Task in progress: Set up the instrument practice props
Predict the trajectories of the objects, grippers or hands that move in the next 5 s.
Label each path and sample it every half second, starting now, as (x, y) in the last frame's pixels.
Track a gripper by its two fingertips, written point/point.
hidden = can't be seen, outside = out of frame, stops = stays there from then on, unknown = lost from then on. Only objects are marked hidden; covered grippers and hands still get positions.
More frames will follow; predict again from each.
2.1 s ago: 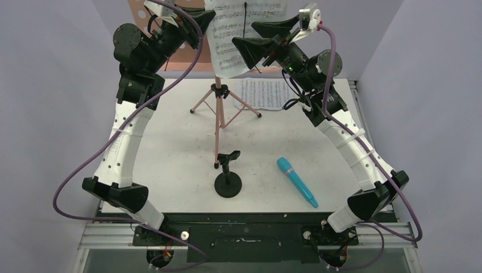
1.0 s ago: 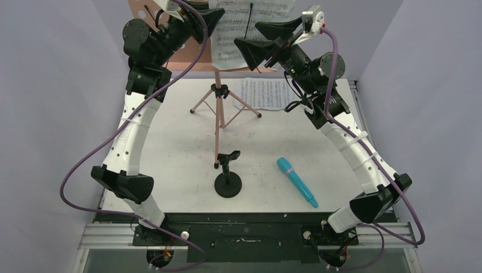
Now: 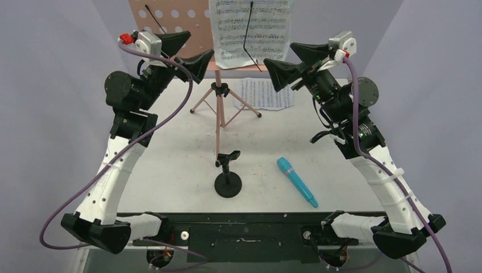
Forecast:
sheet music page: (264, 94) (264, 94) (264, 94) (264, 94) (264, 94) (264, 94) (264, 94) (263, 92) (274, 89) (288, 86) (299, 85)
robot's left gripper: (190, 32)/(212, 48) (182, 74)/(205, 93) (192, 108)/(211, 118) (186, 119)/(207, 119) (182, 128)/(202, 124) (178, 131)/(198, 126) (177, 129)/(197, 125) (178, 126)/(198, 123) (177, 123)/(198, 120) (178, 121)/(198, 118) (178, 116)/(198, 114)
robot's right gripper: (265, 58)/(291, 43) (274, 99)/(299, 86) (268, 126)/(289, 117) (273, 118)/(290, 124) (277, 119)/(287, 134) (268, 107)/(272, 124) (269, 97)/(269, 113) (268, 91)/(268, 104) (267, 97)/(267, 99) (284, 97)/(284, 98) (300, 88)/(301, 89)

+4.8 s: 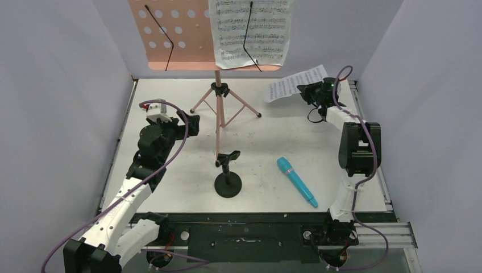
sheet music page: (297, 84) (304, 89) (301, 95) (292, 98) (292, 100) (290, 115) (279, 116) (261, 99) (254, 91) (247, 97) (241, 105)
robot's left gripper: (178, 118)/(198, 115) (178, 115)/(198, 113) (177, 101)/(200, 103) (187, 97)/(208, 102) (202, 87)/(220, 101) (204, 87)/(221, 103) (200, 87)/(218, 104) (200, 93)/(217, 111) (197, 97)/(215, 115) (200, 98)/(215, 115) (213, 102)/(223, 118)
robot's right gripper: (297, 87)/(298, 88) (303, 93)/(304, 95) (302, 105)/(304, 105) (296, 105)/(298, 105) (298, 105)/(299, 104) (299, 124)/(300, 123) (296, 125)/(297, 124) (275, 107)/(276, 105) (268, 98)/(268, 97) (263, 103)/(264, 102) (257, 112)/(257, 111)

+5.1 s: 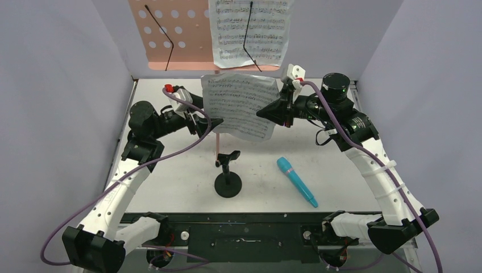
sheet music page: (240, 106) (238, 108) (234, 110) (233, 106) (233, 105) (233, 106) (232, 105) (230, 102) (230, 100) (230, 99) (231, 87)
robot's left gripper: (214, 102)/(223, 118) (219, 103)/(225, 116) (222, 106)/(223, 110) (220, 106)/(221, 106) (218, 106)/(219, 107) (219, 108)/(219, 109) (219, 108)/(219, 109) (221, 107)/(222, 108) (212, 90)/(225, 111) (206, 97)/(221, 112) (185, 109)/(205, 116)
robot's right gripper: (256, 113)/(257, 111) (254, 115)/(254, 113) (251, 115)/(252, 112) (247, 120)/(258, 100) (262, 109)/(276, 92) (252, 114)/(258, 100) (245, 107)/(247, 103) (246, 105)/(246, 104) (246, 102)/(247, 101) (248, 103)/(248, 101) (249, 94)/(249, 92)

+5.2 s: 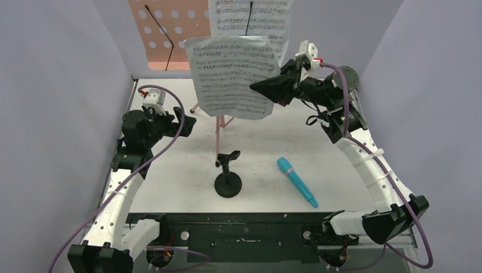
sheet music page: (232, 77) (233, 56) (232, 43) (230, 41) (229, 42) (228, 41) (229, 39) (225, 35) (218, 27) (222, 20) (219, 20)
robot's left gripper: (174, 116)/(195, 118) (140, 107)/(165, 101) (120, 76)/(150, 72) (132, 51)/(155, 48) (153, 50)/(163, 44) (164, 48)/(172, 42) (169, 46)/(175, 41) (171, 42)/(174, 40) stops
robot's right gripper: (250, 85)/(250, 83) (246, 69)/(247, 67) (245, 53)/(246, 51) (241, 51)/(242, 49) (239, 51)/(240, 49) (241, 51)/(242, 49) (242, 49)/(243, 48) (239, 44)/(240, 42) (232, 37)/(234, 35) (236, 26)/(237, 24) (231, 24)/(233, 22)

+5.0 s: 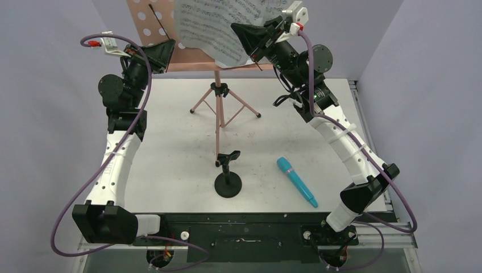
sheet music page: (219, 20) (210, 18) (210, 16) (196, 17) (182, 23) (170, 30) (162, 32) (153, 32) (151, 32) stops
robot's left gripper: (172, 39)/(173, 39) (172, 42)/(172, 42) (172, 42)/(172, 42) (173, 43)/(174, 43) (174, 45)/(175, 45) (175, 47)/(176, 47) (176, 47)/(177, 47) (176, 47)/(177, 47) (176, 47)/(177, 47) (176, 47)/(178, 48) (171, 47)/(180, 51)
robot's right gripper: (231, 24)/(233, 22) (225, 23)/(227, 21) (228, 11)/(230, 9) (212, 14)/(214, 13) (197, 19)/(199, 18) (183, 34)/(185, 32) (177, 41)/(186, 30) (181, 39)/(192, 27) (182, 38)/(192, 27) (182, 43)/(192, 33) (181, 47)/(194, 34)

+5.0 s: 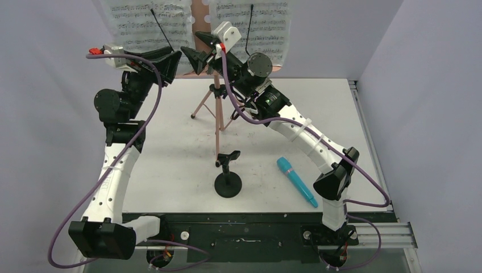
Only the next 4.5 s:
robot's left gripper: (171, 47)/(179, 50) (164, 47)/(184, 57) (164, 50)/(186, 64) (159, 68)/(183, 81) (175, 102)/(195, 114) (202, 126)/(215, 141) (218, 142)/(229, 160) (222, 141)/(233, 162) (222, 148)/(232, 168) (223, 147)/(230, 162)
robot's right gripper: (181, 47)/(194, 33) (178, 58)/(199, 35) (180, 67)/(201, 40) (194, 87)/(212, 58) (224, 116)/(240, 91) (245, 131)/(264, 114) (264, 135)/(285, 125) (271, 142)/(293, 135) stops

